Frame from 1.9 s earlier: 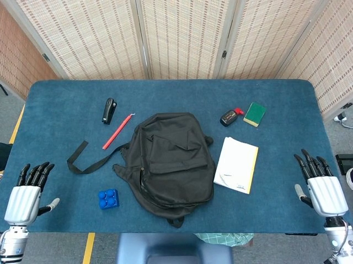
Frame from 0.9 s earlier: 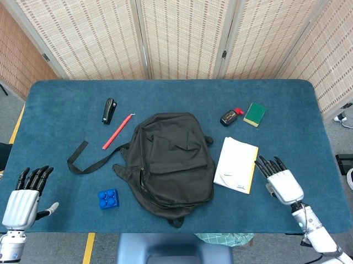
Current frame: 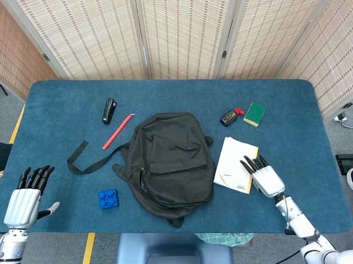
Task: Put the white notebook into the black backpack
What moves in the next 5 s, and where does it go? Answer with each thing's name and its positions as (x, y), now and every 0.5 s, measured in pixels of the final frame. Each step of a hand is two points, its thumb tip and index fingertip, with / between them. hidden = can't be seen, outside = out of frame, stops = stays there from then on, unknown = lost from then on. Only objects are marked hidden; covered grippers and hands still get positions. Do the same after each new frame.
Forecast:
white notebook: (236, 165) (236, 165) (234, 163) (230, 161) (229, 161) (228, 159) (229, 159) (236, 157) (249, 149) stops
left hand: (58, 203)/(54, 168) (58, 203)/(55, 167) (57, 202)/(53, 167) (57, 202)/(52, 167) (56, 202)/(51, 167) (58, 202)/(53, 166) (59, 201)/(55, 166) (63, 199)/(60, 163) (80, 195)/(86, 160) (115, 202)/(132, 173) (147, 208)/(170, 185)
right hand: (253, 182)/(240, 161) (251, 181)/(238, 161) (248, 179)/(235, 159) (240, 176)/(226, 155) (232, 174)/(218, 155) (231, 171)/(222, 160) (232, 169)/(228, 164) (242, 168)/(239, 163) (258, 165)/(255, 158) (260, 165)/(257, 158) (257, 167)/(254, 160)

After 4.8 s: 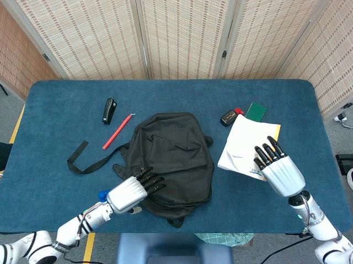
white notebook: (249, 147) (249, 148) (250, 149) (244, 155) (229, 179) (212, 203) (187, 203) (172, 191) (169, 178) (169, 171) (173, 170)
left hand: (141, 209)/(165, 186) (158, 206)/(180, 183) (163, 200)/(176, 179) (167, 186)/(173, 167) (168, 163)/(172, 148) (165, 141)/(166, 127) (164, 137)/(163, 123) (164, 139)/(163, 124) (162, 139)/(161, 124) stops
right hand: (258, 167)/(254, 160) (256, 167)/(253, 160) (258, 167)/(255, 160) (255, 174)/(251, 167) (247, 199)/(243, 194) (228, 213)/(225, 213) (198, 207)/(196, 209) (179, 195)/(178, 196) (173, 182)/(171, 182) (170, 178)/(167, 172) (172, 182)/(163, 162)

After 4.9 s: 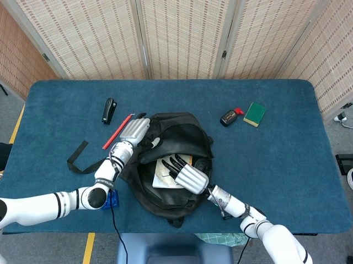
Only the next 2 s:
left hand: (159, 139)/(158, 124) (159, 141)/(159, 127) (160, 153)/(164, 134) (143, 154)/(148, 132) (102, 158)/(104, 135)
right hand: (170, 181)/(162, 161) (179, 186)/(166, 169) (200, 195)/(188, 180) (242, 201)/(221, 182) (268, 186)/(258, 155)

